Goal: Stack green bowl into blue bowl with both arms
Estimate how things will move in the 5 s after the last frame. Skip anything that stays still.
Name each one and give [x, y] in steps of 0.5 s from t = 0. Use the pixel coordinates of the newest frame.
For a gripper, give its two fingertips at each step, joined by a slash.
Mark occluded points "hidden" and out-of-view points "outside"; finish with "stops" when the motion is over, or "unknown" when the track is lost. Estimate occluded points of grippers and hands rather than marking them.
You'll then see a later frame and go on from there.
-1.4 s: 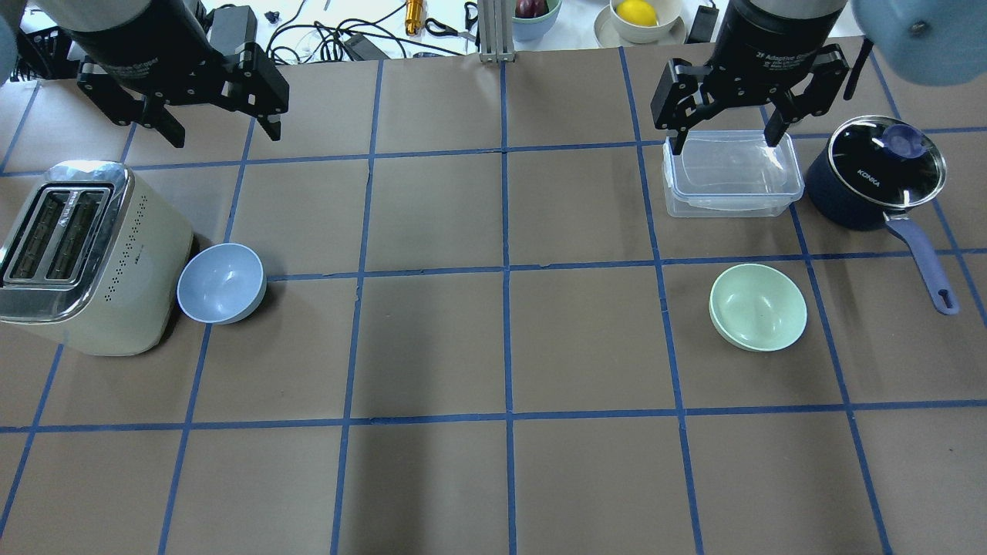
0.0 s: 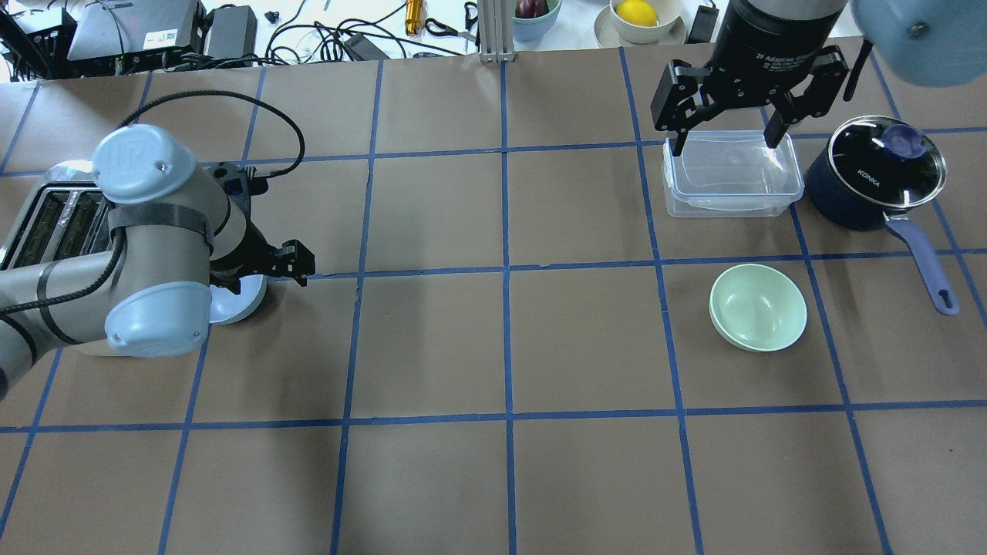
blue bowl: [220, 284] [220, 284] [241, 277] [275, 265] [310, 254] [387, 251] [469, 250] [475, 248] [481, 247] stops
robot's left gripper: [237, 288]/[298, 280] [240, 299]/[298, 295] [241, 293]/[293, 295] [264, 290]/[276, 291] [325, 261]/[328, 261] [450, 238]/[453, 237] [506, 231]/[510, 230] [468, 194]/[510, 182] [296, 154]/[362, 147] [202, 161]/[282, 156] [188, 155]/[272, 149]
robot's right gripper: [677, 149]/[764, 143] [676, 150]/[763, 143] [675, 150]/[762, 143] [674, 150]/[760, 143] [674, 148]/[761, 142] [673, 138]/[760, 132] [669, 145]/[753, 140] [671, 136]/[754, 129] [720, 181]/[794, 179] [772, 264]/[834, 258] [782, 314]/[827, 308]

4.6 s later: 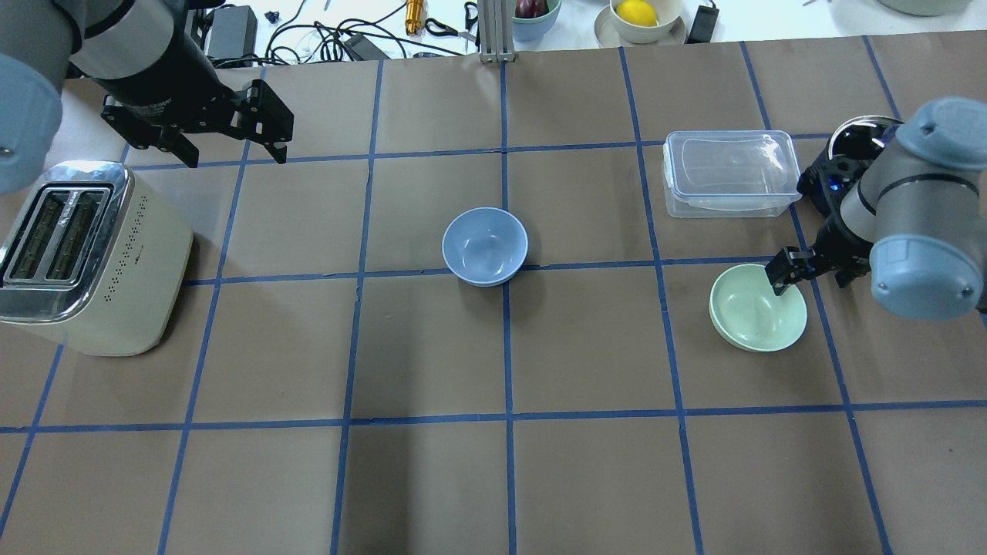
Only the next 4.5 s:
green bowl: [757, 307] [757, 307] [738, 277] [629, 220] [540, 208] [479, 228] [484, 242] stops
robot's right gripper: [778, 285]/[836, 279] [787, 318]/[818, 313] [791, 290]/[794, 289] [682, 223]/[686, 224] [545, 210]/[547, 211] [519, 237]/[521, 238] [516, 241]/[528, 244] [566, 170]/[625, 180] [697, 127]/[772, 129] [730, 127]/[811, 127]

